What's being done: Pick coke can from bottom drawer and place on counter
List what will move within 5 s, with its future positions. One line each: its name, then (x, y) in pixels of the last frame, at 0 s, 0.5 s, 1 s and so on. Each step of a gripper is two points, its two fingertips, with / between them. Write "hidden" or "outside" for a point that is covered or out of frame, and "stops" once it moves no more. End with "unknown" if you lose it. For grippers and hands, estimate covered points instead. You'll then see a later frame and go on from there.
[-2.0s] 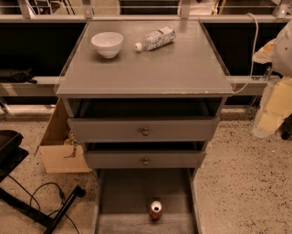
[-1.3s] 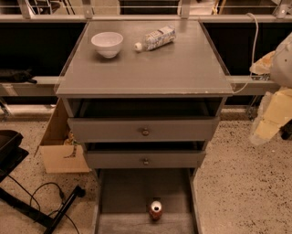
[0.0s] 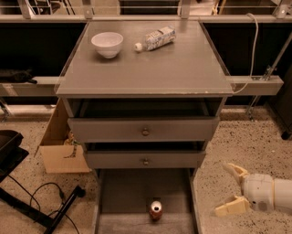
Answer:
robot gripper: (224, 166)/(213, 214) (215, 168)/(205, 215) (206, 169)/(197, 215) (198, 171)/(187, 215) (188, 174)/(176, 211) (186, 175)/(174, 212) (177, 177)/(169, 215) (167, 182)/(162, 220) (156, 187)/(156, 224) (152, 192)/(152, 225) (150, 198)/(150, 221)

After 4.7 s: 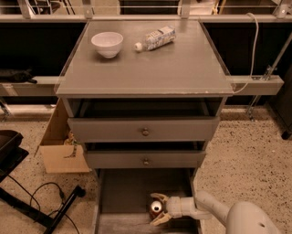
red coke can: (156, 211) (156, 211) (161, 207) (168, 203) (172, 196) (177, 179) (185, 155) (192, 140) (204, 125) (217, 103) (224, 80)
robot gripper: (151, 195)/(151, 224) (150, 199)/(150, 219) (154, 197)/(154, 213) (161, 193)/(160, 208) (163, 184)/(163, 201) (167, 165)/(167, 183) (174, 139)/(174, 157) (181, 123)/(179, 141) (193, 107)/(191, 125) (208, 83)/(204, 100) (215, 59)/(212, 73)

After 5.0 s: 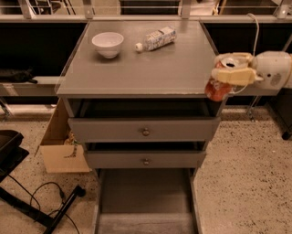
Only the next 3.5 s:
red coke can: (224, 80) (218, 62) (212, 54) (201, 53) (195, 56) (195, 56) (196, 56) (198, 57)
robot gripper: (215, 59)/(212, 73) (212, 43)/(208, 55) (206, 36)/(202, 47) (195, 37)/(191, 47) (189, 39)/(185, 48) (189, 39)/(185, 48) (189, 28)/(185, 48) (189, 16)/(185, 47)

